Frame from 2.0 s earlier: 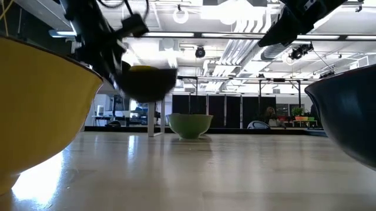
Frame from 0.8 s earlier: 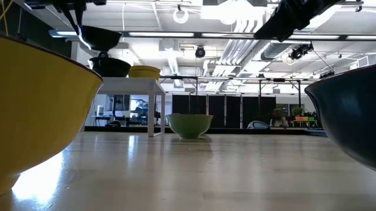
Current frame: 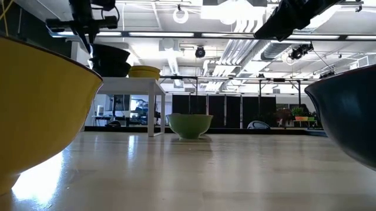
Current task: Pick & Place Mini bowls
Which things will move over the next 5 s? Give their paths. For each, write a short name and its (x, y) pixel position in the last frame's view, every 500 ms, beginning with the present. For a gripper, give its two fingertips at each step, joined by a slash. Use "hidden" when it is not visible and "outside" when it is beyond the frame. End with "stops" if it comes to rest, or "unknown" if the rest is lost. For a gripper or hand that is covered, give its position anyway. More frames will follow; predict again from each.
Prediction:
yellow bowl: hidden hidden hidden hidden hidden hidden hidden hidden hidden (308, 79) (215, 112)
robot's left gripper: (92, 53)/(92, 53) (92, 58)/(95, 57) (89, 55)/(95, 55) (101, 36)/(106, 34) (153, 31)/(154, 30) (171, 18)/(171, 18) (152, 23)/(152, 23) (146, 33)/(146, 33) (146, 36)/(146, 36) (145, 39)/(145, 39) (144, 43)/(144, 43)
robot's right gripper: (255, 37)/(255, 37) (255, 37)/(255, 37) (253, 36)/(253, 36) (252, 38)/(252, 38) (251, 41)/(251, 41) (265, 51)/(266, 56) outside/(372, 76) outside outside (276, 88)/(277, 89) (209, 114)/(210, 115)

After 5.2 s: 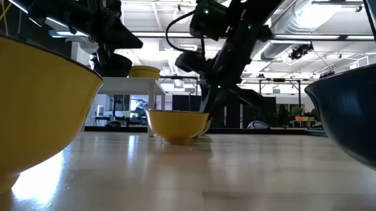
yellow bowl: (177, 126) (167, 122) (158, 124) (160, 125) (160, 125) (161, 126) (160, 124) (158, 120) (168, 68) (167, 17) (151, 22)
robot's left gripper: (143, 45)/(143, 45) (135, 54)/(135, 54) (132, 53)/(132, 52) (130, 61)/(130, 61) (136, 78)/(138, 76) (174, 75)/(172, 74) (174, 109)/(179, 112) (167, 124)/(167, 125) (187, 55)/(187, 55) (176, 3)/(176, 2) (155, 17)/(155, 17)
robot's right gripper: (201, 120)/(202, 121) (190, 114)/(194, 117) (177, 99)/(187, 108) (207, 40)/(215, 52) (252, 57)/(252, 60) (266, 43)/(266, 45) (271, 37)/(270, 39) (271, 37)/(270, 39) (269, 38)/(269, 40) (265, 39)/(265, 40) (263, 36)/(263, 37)

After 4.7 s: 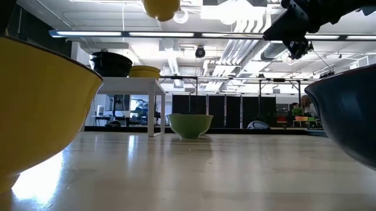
yellow bowl: (161, 5) (145, 33) (145, 47) (145, 62) (145, 68) stops
robot's left gripper: outside (154, 30)/(155, 30) (153, 56)/(153, 56) (150, 67)/(150, 67) (146, 63)/(150, 63) (153, 31)/(156, 29) (150, 17)/(150, 17) (95, 8)/(95, 7) (7, 34)/outside outside outside

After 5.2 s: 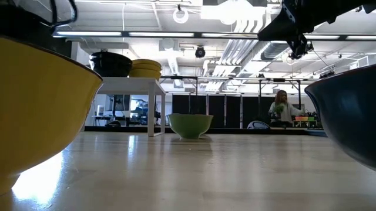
green bowl: hidden hidden (89, 116) (86, 124) (82, 124) (82, 124) (82, 124) (88, 82) (95, 39) (99, 46) (102, 54)
robot's left gripper: outside (46, 89)/(47, 89) (55, 111)/(59, 110) (58, 96)/(67, 90) (64, 84)/(63, 78) (56, 111)/(47, 110) (64, 114)/(56, 115) (54, 120)/(51, 121) (89, 31)/(88, 31) outside (112, 41)/(112, 41)

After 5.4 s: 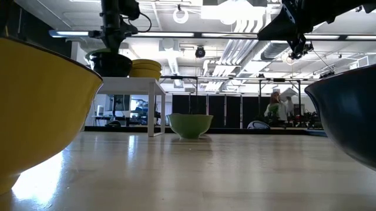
green bowl: (105, 59) (100, 65) (102, 69) stops
robot's left gripper: (114, 57)/(114, 57) (110, 63)/(110, 63) (107, 63)/(112, 63) (112, 57)/(114, 56) (116, 59)/(116, 59) (114, 66)/(114, 66) (123, 35)/(123, 35) (135, 12)/(135, 12) (124, 4)/(124, 4) outside (111, 6)/(111, 6)
robot's right gripper: (258, 37)/(258, 38) (258, 37)/(258, 37) (258, 37)/(258, 37) (258, 37)/(258, 37) (258, 37)/(258, 37) (258, 37)/(258, 38) (253, 46)/(254, 47) (233, 72)/(236, 76) (211, 104)/(219, 108) (205, 122)/(211, 124) (207, 119)/(207, 120)

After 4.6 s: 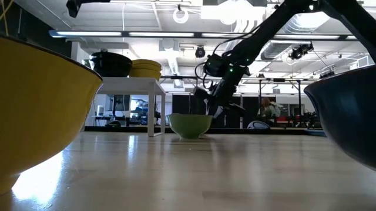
black bowl: hidden (199, 105) (208, 78) (170, 97) (146, 121) (143, 125) (143, 125) (143, 125) (143, 125) (148, 123) (161, 71)
robot's left gripper: outside (111, 6)/(111, 6) (108, 4)/(108, 3) (105, 17)/(105, 17) (106, 20)/(106, 20) (105, 36)/(105, 36) (96, 69)/(96, 69) (130, 83)/(124, 80) (145, 114)/(140, 117) (145, 117)/(144, 117) (162, 60)/(162, 60)
robot's right gripper: (206, 122)/(209, 123) (208, 112)/(209, 112) (230, 77)/(231, 77) (194, 102)/(195, 102) (168, 119)/(170, 119) (162, 72)/(169, 77) (212, 43)/(212, 44) (252, 38)/(252, 39) (263, 36)/(263, 37) stops

